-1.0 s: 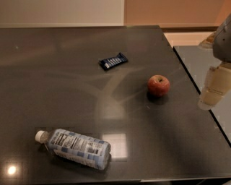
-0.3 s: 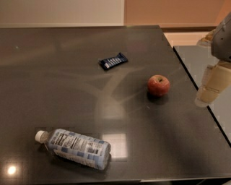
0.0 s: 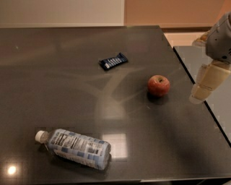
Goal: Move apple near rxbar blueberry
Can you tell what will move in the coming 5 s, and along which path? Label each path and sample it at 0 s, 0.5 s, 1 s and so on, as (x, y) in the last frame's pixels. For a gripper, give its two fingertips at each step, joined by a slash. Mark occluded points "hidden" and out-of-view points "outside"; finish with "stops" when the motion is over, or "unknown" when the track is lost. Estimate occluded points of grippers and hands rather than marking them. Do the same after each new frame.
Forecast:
red apple: (158, 86) (158, 86) (158, 86) (158, 86) (158, 86) (158, 85) (157, 83) (150, 70) (144, 57) (137, 54) (134, 55)
robot gripper: (195, 101)/(194, 44) (182, 97)/(183, 46) (169, 95)/(169, 50) (163, 100)/(163, 57) (161, 102)/(161, 64) (160, 100)/(160, 70) (158, 94)/(159, 73) (152, 80)/(153, 61) (145, 67)/(147, 48) (137, 64)/(140, 47) (134, 64)/(137, 48)

